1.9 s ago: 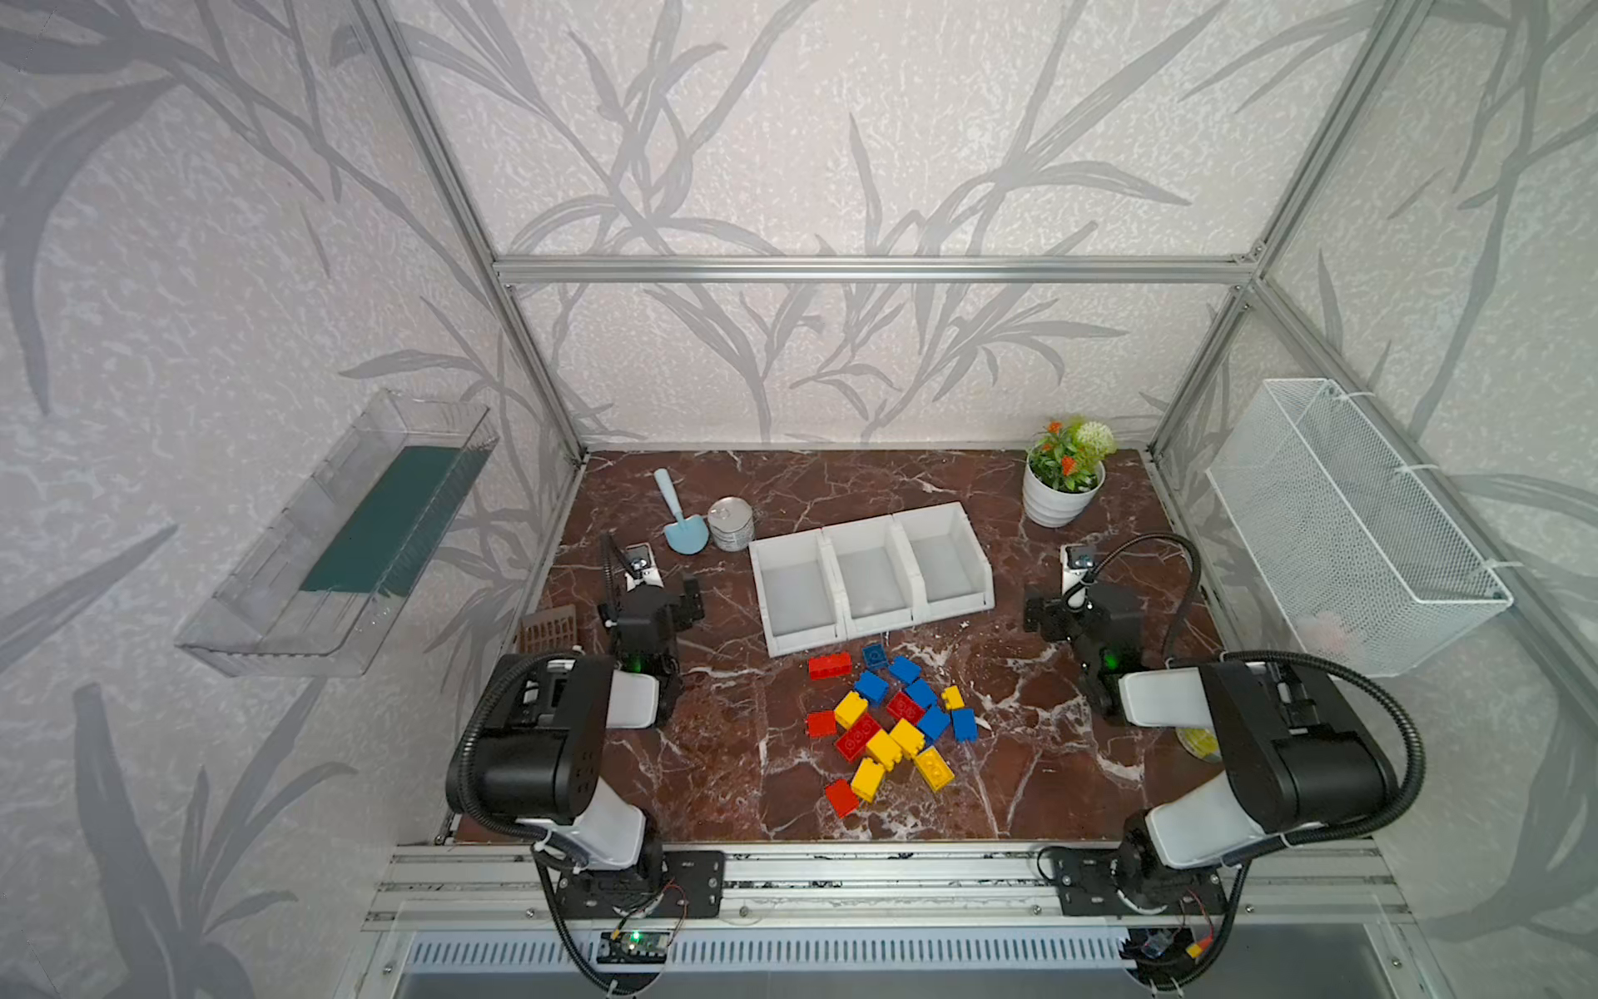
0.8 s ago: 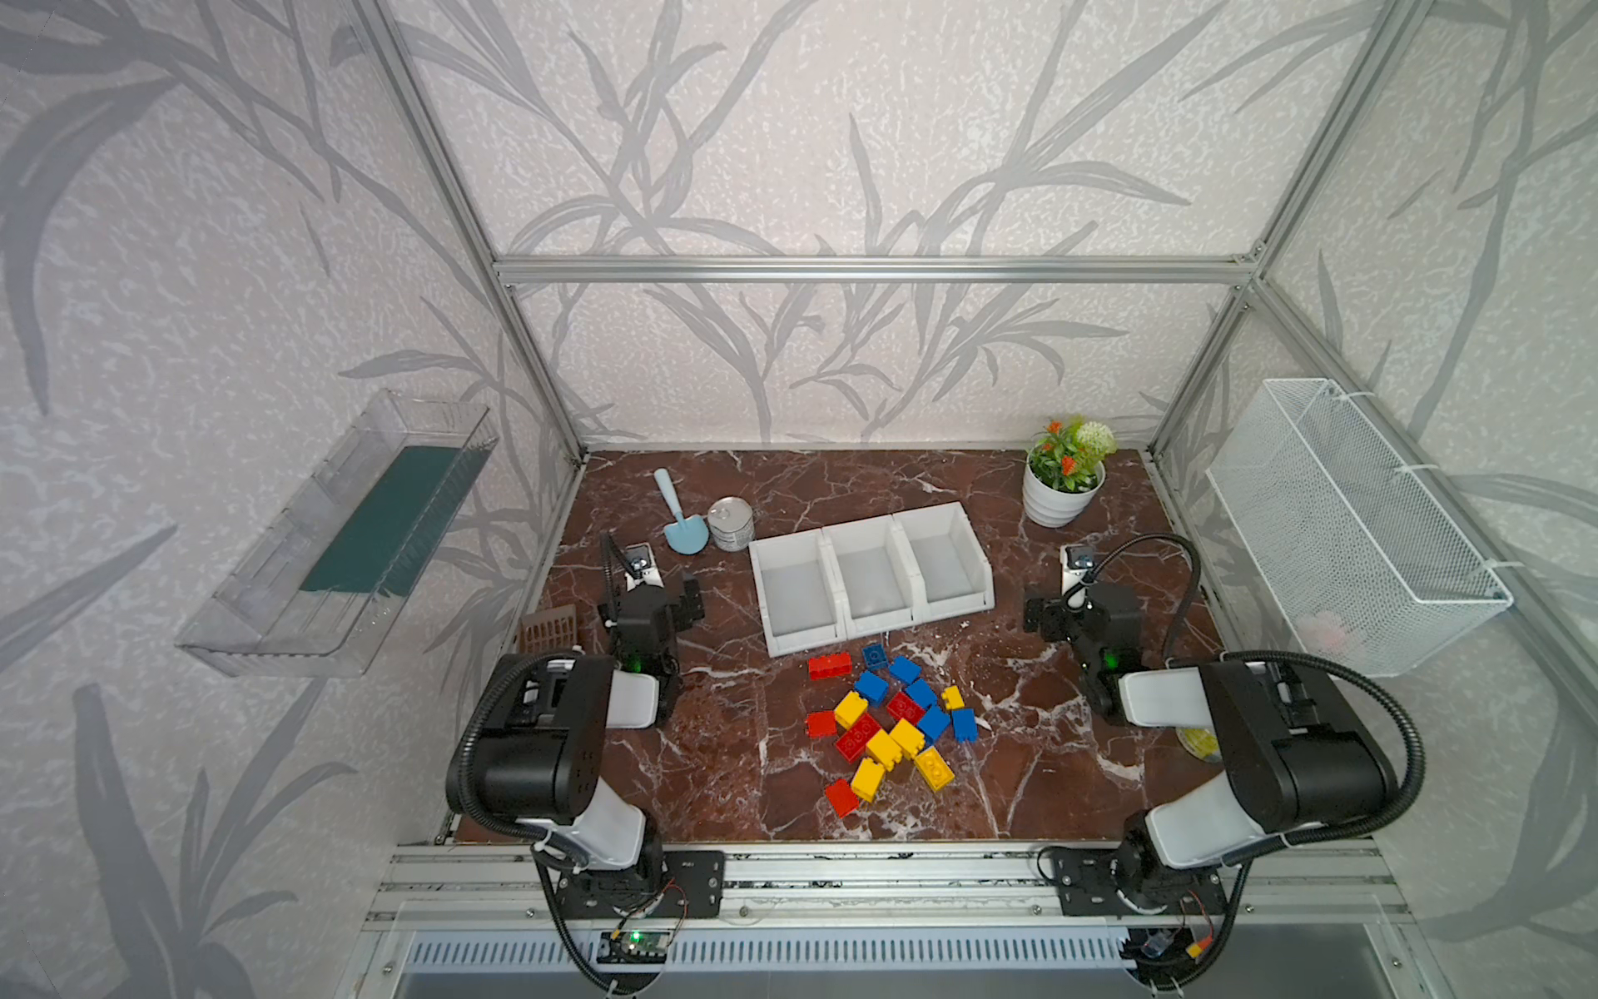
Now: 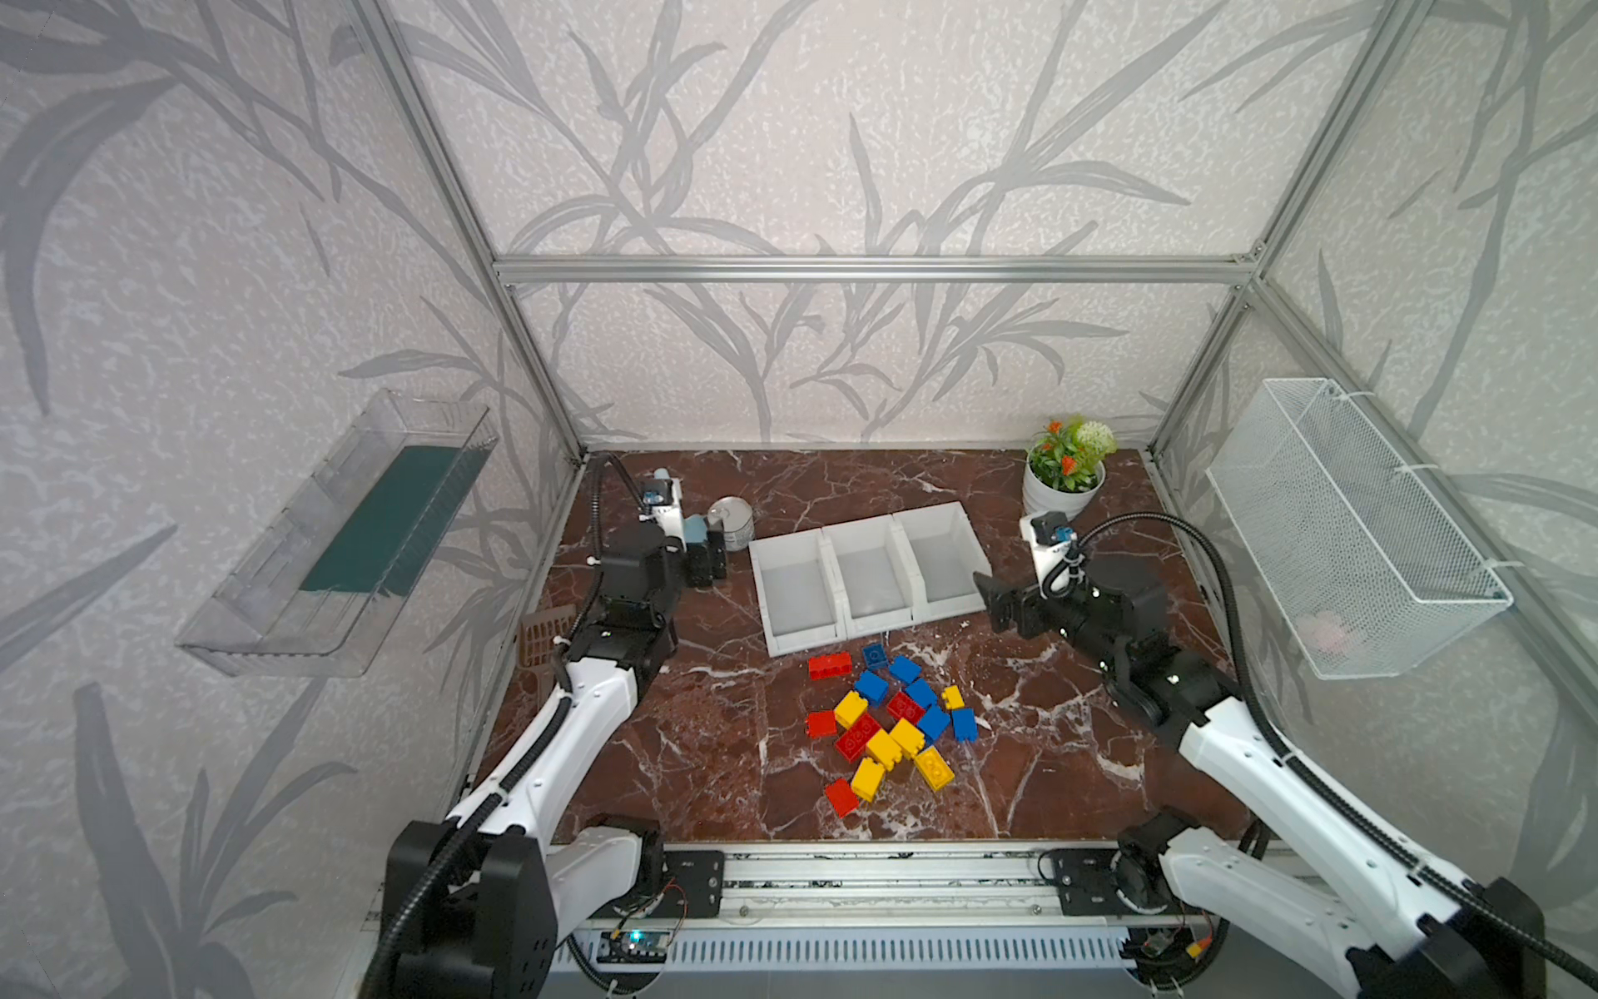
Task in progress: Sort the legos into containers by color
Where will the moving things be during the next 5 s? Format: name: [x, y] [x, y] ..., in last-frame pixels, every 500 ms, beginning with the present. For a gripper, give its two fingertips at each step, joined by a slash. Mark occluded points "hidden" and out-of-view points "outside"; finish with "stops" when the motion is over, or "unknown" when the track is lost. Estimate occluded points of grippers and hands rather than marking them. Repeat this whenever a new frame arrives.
long yellow lego brick: [934, 767] [934, 767] hidden hidden hidden hidden [931, 587] stops
robot's left gripper: [667, 524]/[723, 525] [730, 608]/[778, 612] [735, 615]/[782, 616] [735, 620]/[782, 619] [734, 618]/[781, 616] [738, 629]/[784, 626] [742, 637]/[787, 635] [775, 649]/[818, 656] [838, 671]/[875, 691] [857, 676]/[889, 695] [863, 678]/[890, 695]
robot's right gripper: [974, 577]/[1031, 552] [923, 740]/[971, 706] [921, 773]/[958, 748] [927, 772]/[943, 761] [945, 642]/[962, 636] [928, 572]/[944, 568] [920, 572]/[952, 564] [953, 597]/[989, 590] [999, 661]/[1038, 661] [1007, 672]/[1045, 673] [1010, 677]/[1048, 679]

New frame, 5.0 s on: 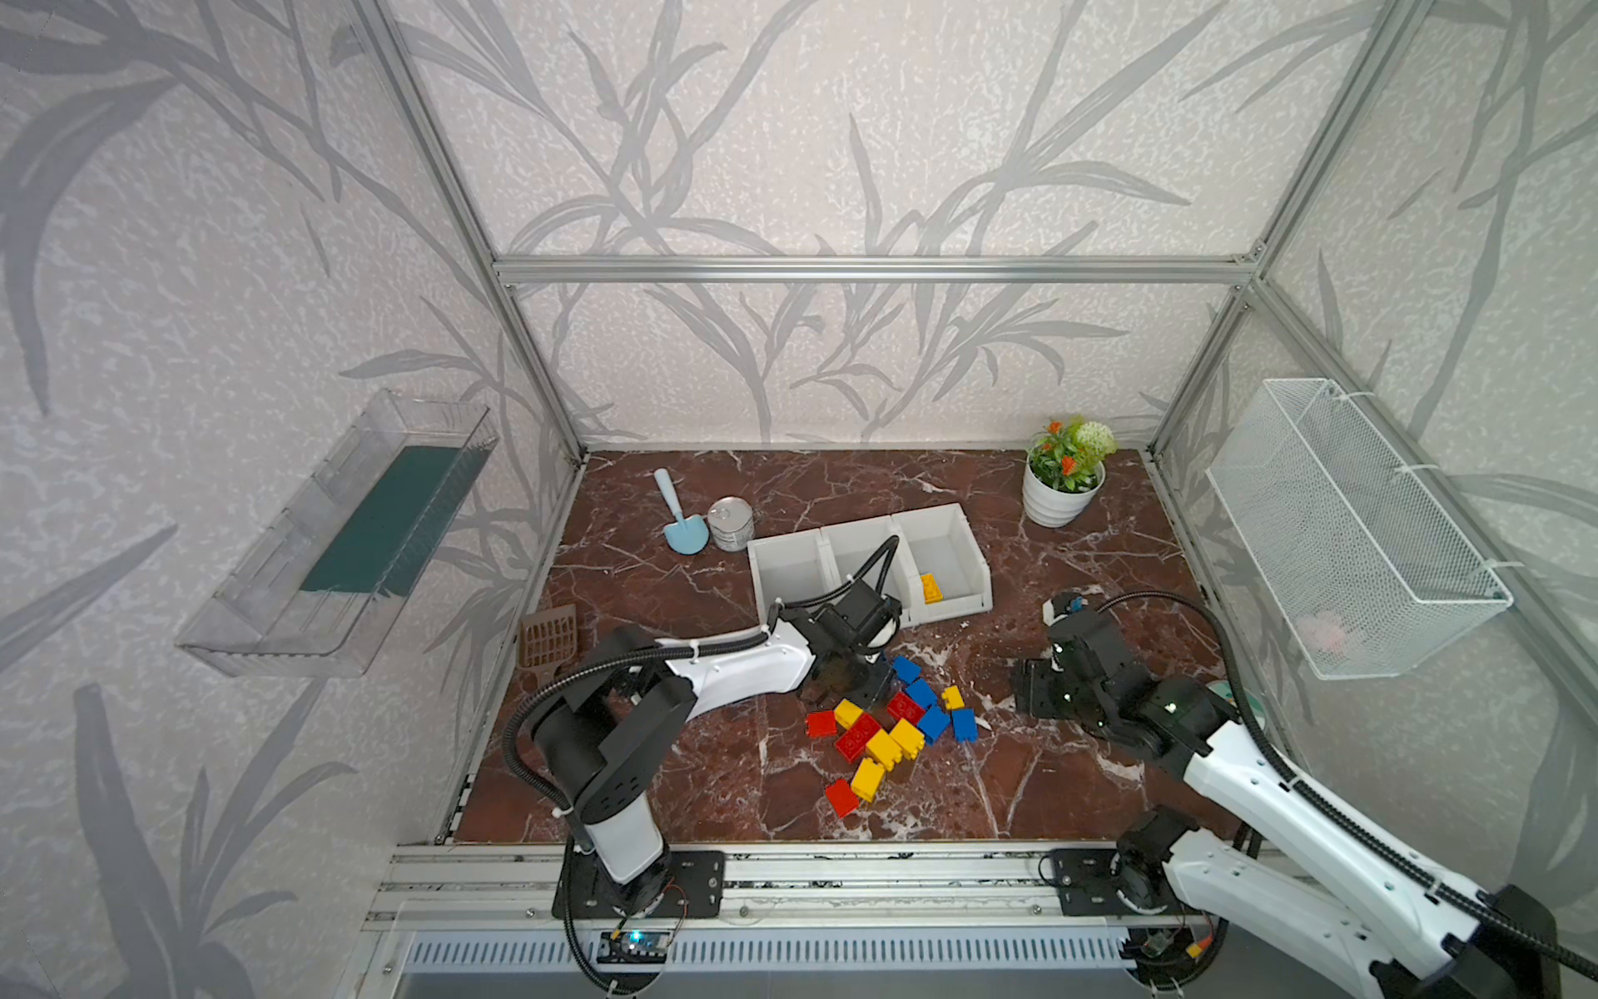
robot's left gripper: [863, 678]/[890, 695] [868, 677]/[889, 690] [829, 579]/[853, 587] [786, 578]/[810, 583] [781, 580]/[814, 586] [776, 589]/[809, 595] [748, 594]/[785, 596] [723, 605]/[762, 602] stops
robot's right gripper: [1010, 677]/[1048, 679] [1014, 678]/[1050, 680] [1014, 673]/[1050, 675] [1012, 674]/[1047, 675] [1010, 674]/[1046, 675] [993, 688]/[1029, 686] [888, 708]/[922, 691] [837, 748]/[872, 715] [841, 754]/[875, 721] [844, 756]/[873, 727] [841, 691]/[871, 661]

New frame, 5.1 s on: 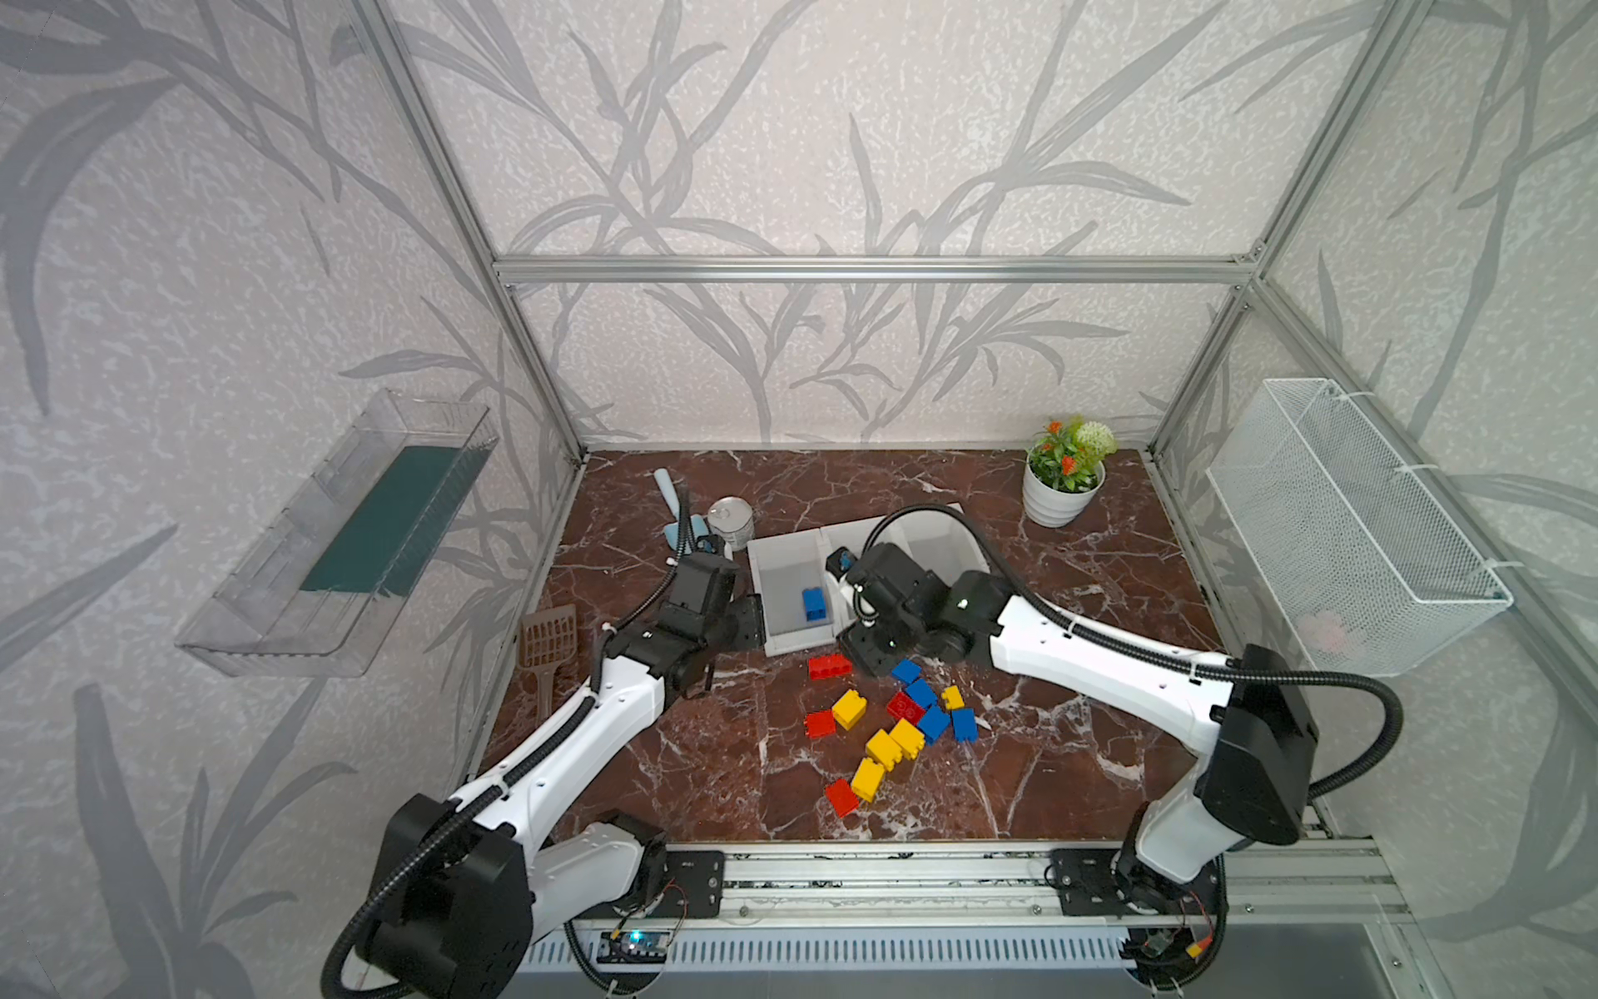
robot's left gripper: [723, 613]/[761, 609] [730, 632]/[767, 627] [734, 632]/[771, 627] [743, 634]/[779, 630] [802, 628]/[837, 639] [852, 639]/[886, 653] [863, 655]/[897, 666] [872, 655]/[902, 665] [881, 652]/[900, 659] [883, 652]/[898, 658] [831, 577]/[848, 580]
robot's right gripper: [844, 651]/[875, 624] [859, 581]/[891, 564] [858, 584]/[894, 565] [873, 583]/[911, 565] [933, 608]/[976, 594] [992, 645]/[1040, 639] [1004, 654]/[1053, 651] stops

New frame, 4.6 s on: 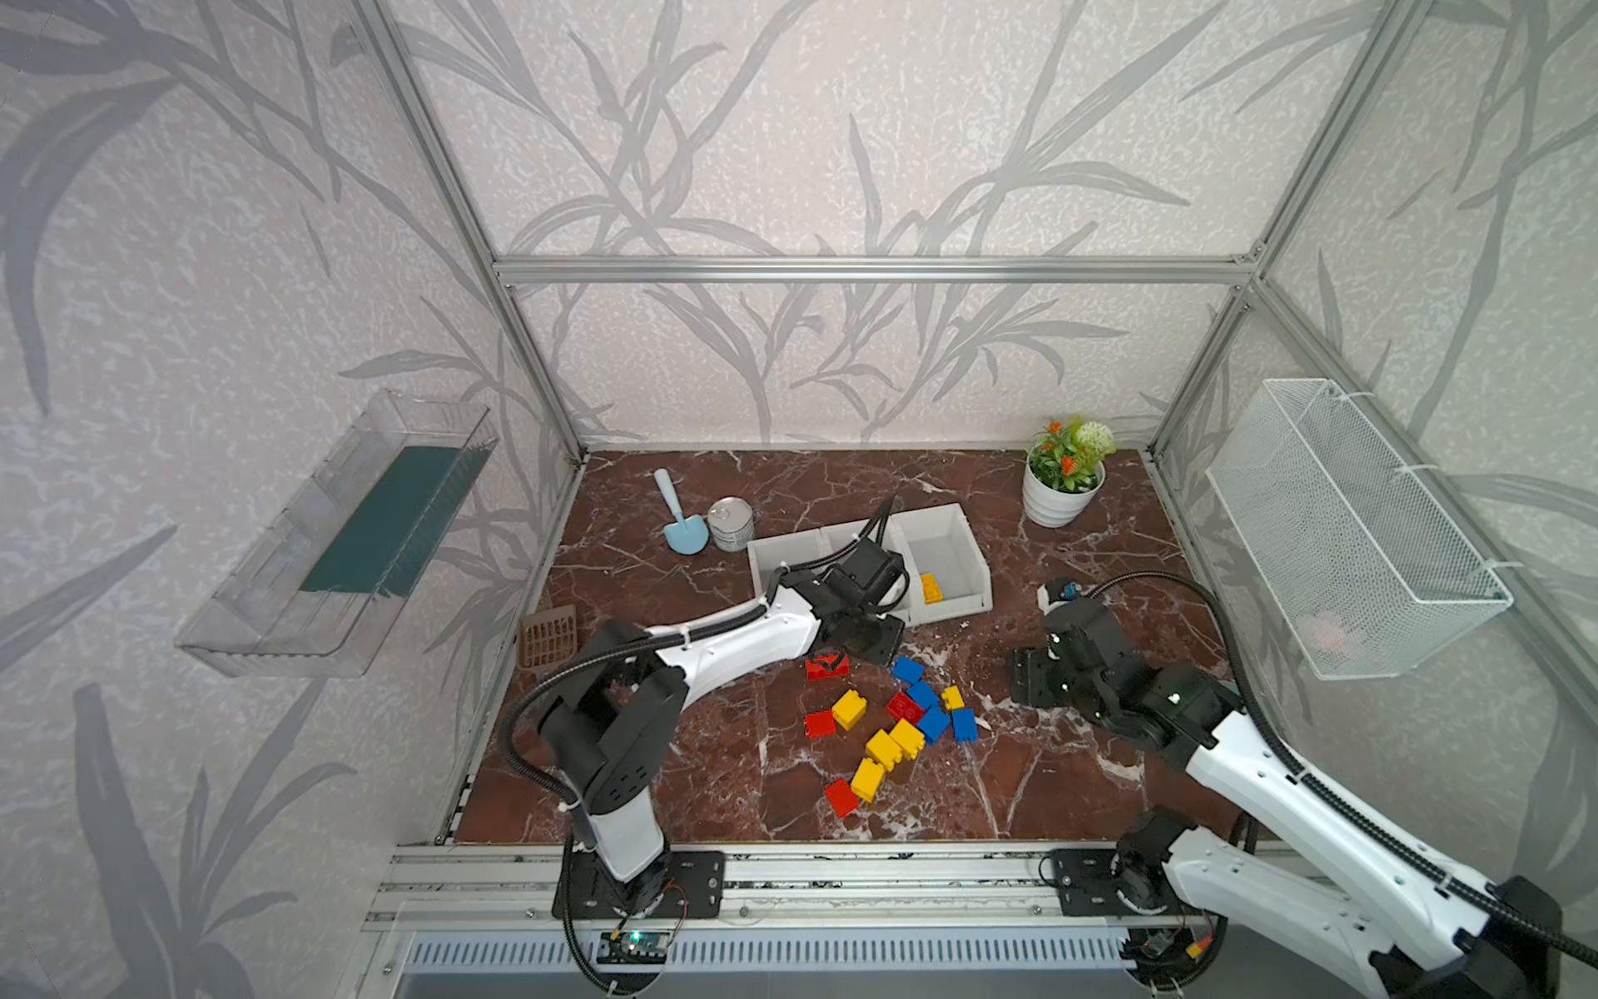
robot's left gripper: [882, 642]/[897, 648] [803, 567]/[819, 569] [789, 583]/[812, 586] [786, 580]/[814, 583] [758, 584]/[790, 584] [718, 595]/[753, 591] [712, 609]/[747, 604] stops
robot's right gripper: [1006, 662]/[1054, 660] [1007, 662]/[1054, 660] [1009, 663]/[1056, 661] [1008, 664]/[1056, 663] [963, 685]/[1008, 676] [848, 670]/[893, 658] [797, 673]/[849, 660] [803, 670]/[853, 659] [811, 664]/[848, 657] [853, 612]/[892, 604] [865, 578]/[901, 571]

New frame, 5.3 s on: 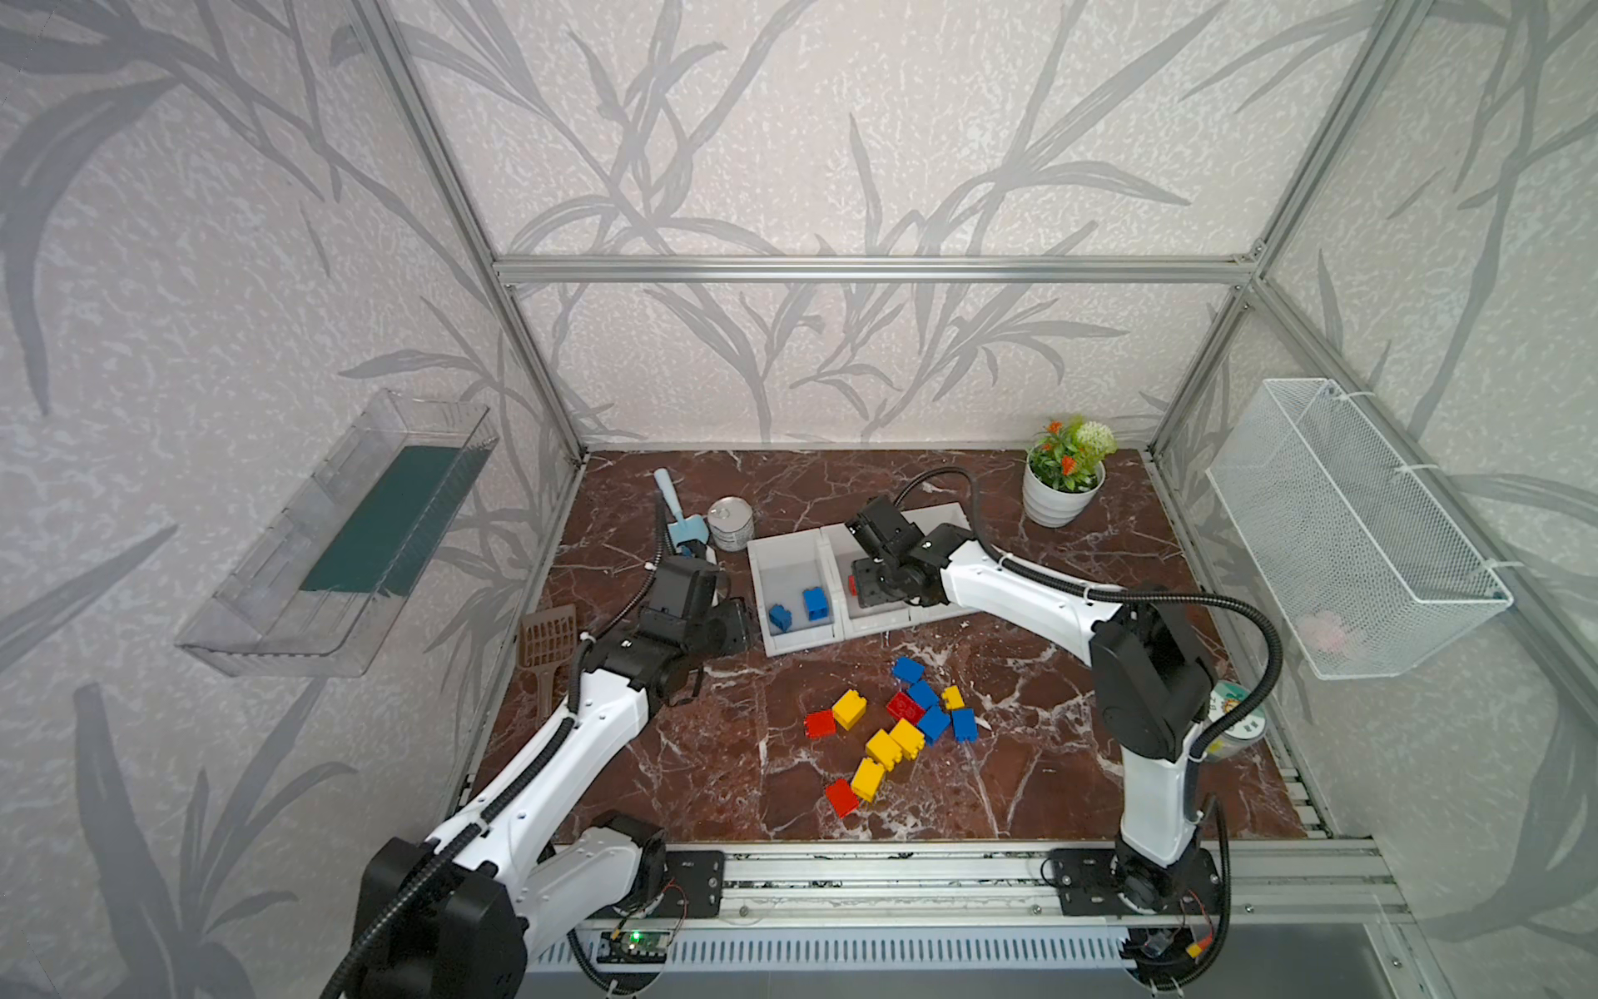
robot's left gripper: [717, 621]/[752, 614] [724, 620]/[758, 613] [741, 625]/[774, 624] [790, 679]/[823, 692] [814, 710]/[841, 735] [816, 712]/[841, 740] [818, 714]/[840, 741] [820, 719]/[835, 737] [829, 708]/[842, 722] [854, 588]/[870, 597] [856, 540]/[877, 548]
robot's right gripper: [864, 583]/[901, 575] [858, 582]/[901, 573] [886, 593]/[933, 586] [938, 627]/[987, 624] [946, 628]/[995, 627] [950, 630]/[999, 632] [946, 633]/[995, 636] [946, 634]/[995, 637] [953, 635]/[1002, 638] [970, 636]/[1021, 641] [980, 642]/[1031, 648]

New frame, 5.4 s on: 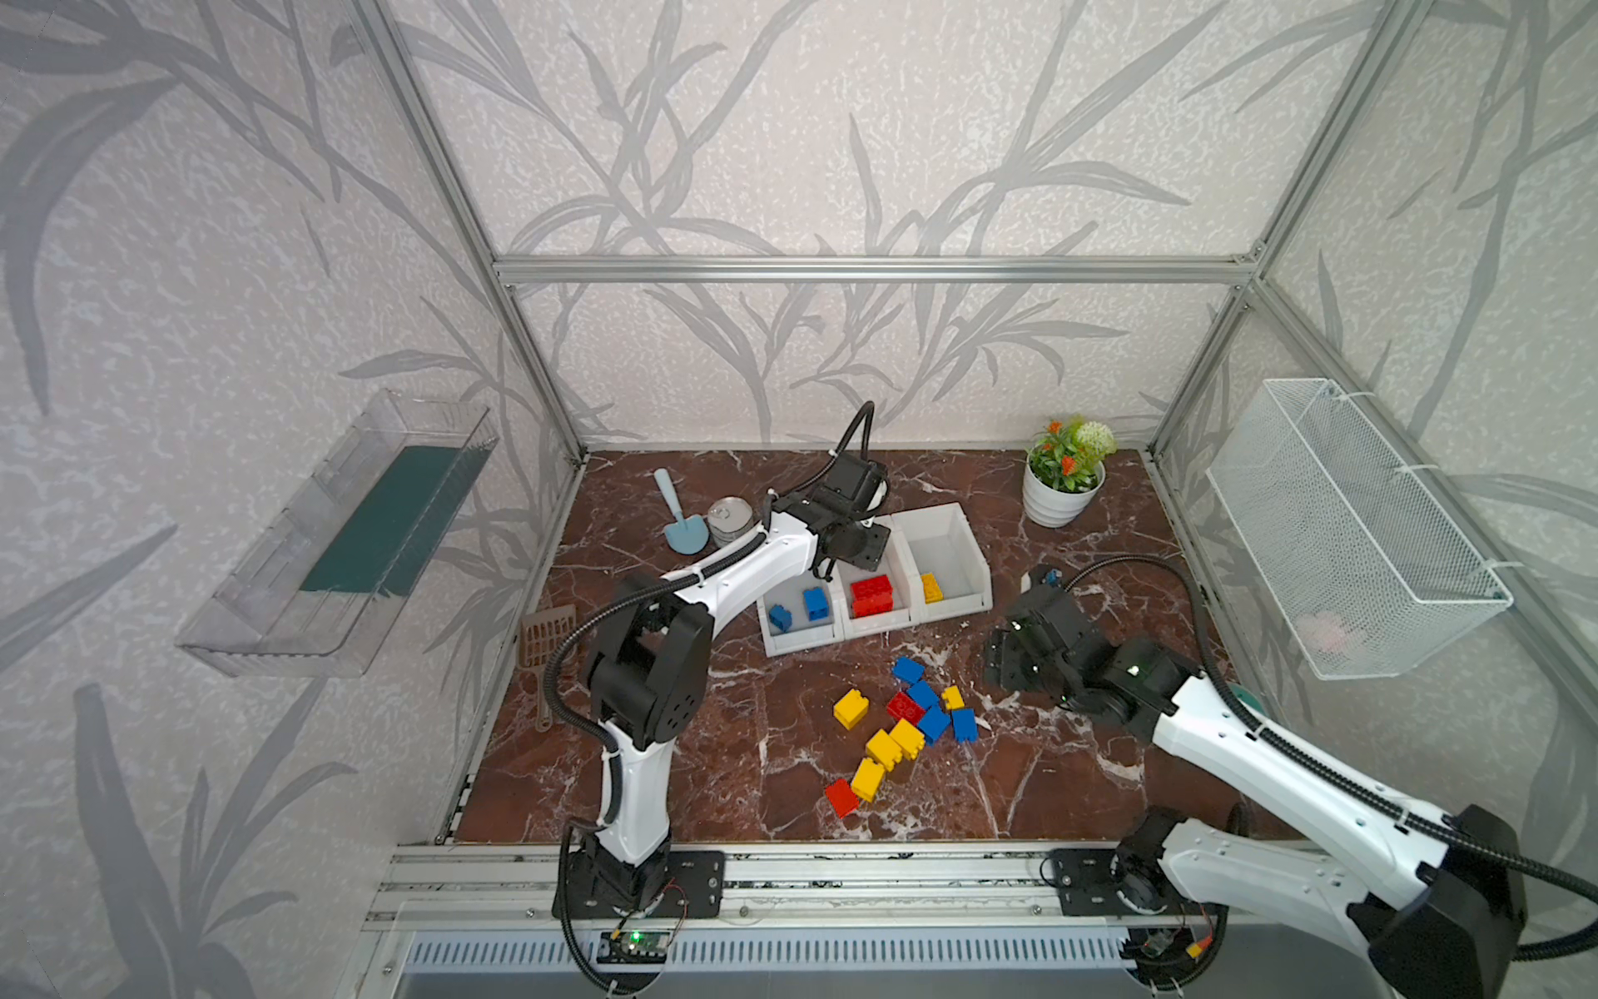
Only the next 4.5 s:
robot's left gripper: [854, 536]/[882, 547] [830, 533]/[860, 541] [763, 556]/[797, 560] [735, 592]/[771, 592] [734, 592]/[770, 592] [733, 595]/[769, 594] [730, 598]/[766, 597] stops
robot's right gripper: [986, 648]/[1038, 653] [974, 659]/[1025, 660] [878, 703]/[920, 676] [832, 721]/[868, 687] [838, 724]/[864, 699] [842, 718]/[860, 700] [876, 618]/[896, 603] [945, 544]/[967, 537] [934, 549]/[964, 541] [932, 550]/[963, 542]

